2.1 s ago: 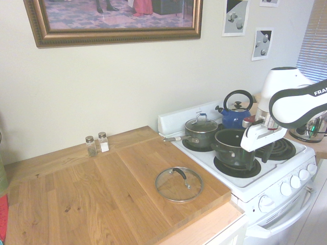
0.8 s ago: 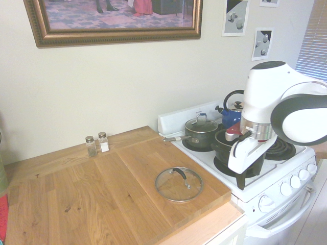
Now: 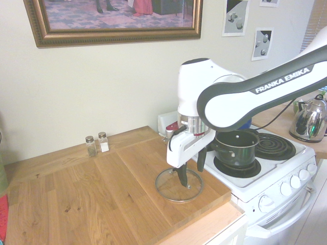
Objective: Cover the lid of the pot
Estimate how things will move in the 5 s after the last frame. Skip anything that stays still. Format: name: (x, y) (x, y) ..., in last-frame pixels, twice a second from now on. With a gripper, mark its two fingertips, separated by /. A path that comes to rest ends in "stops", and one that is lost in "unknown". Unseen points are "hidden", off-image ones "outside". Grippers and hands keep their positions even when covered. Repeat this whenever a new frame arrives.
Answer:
glass lid with black handle: (179, 184) (179, 184) (179, 184) (179, 184) (178, 185) (178, 178) (183, 156) (188, 134) (217, 125) (241, 122) (243, 137)
robot gripper: (185, 186)/(200, 171) (171, 180)/(187, 167) (171, 179)/(187, 166) (177, 181)/(188, 171) (178, 182)/(186, 176) (180, 175)/(185, 171) (186, 152)/(190, 148) (191, 130)/(195, 126) (219, 119)/(223, 117) (243, 116)/(247, 115) (243, 132)/(247, 131)

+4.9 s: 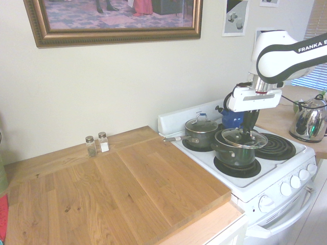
glass lid with black handle: (244, 138) (238, 136) (240, 135) (237, 136) stops
robot gripper: (245, 133)/(249, 132) (238, 131)/(242, 130) (240, 130)/(244, 129) (236, 131)/(240, 130) stops

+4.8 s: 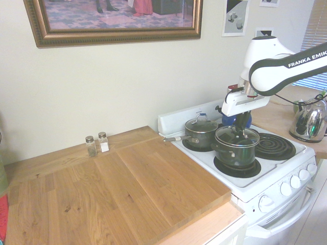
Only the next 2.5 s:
robot gripper: (237, 131)/(241, 129) (237, 132)/(241, 130) (237, 132)/(241, 130) (237, 132)/(242, 130) (234, 126)/(246, 122) (232, 118)/(248, 114)

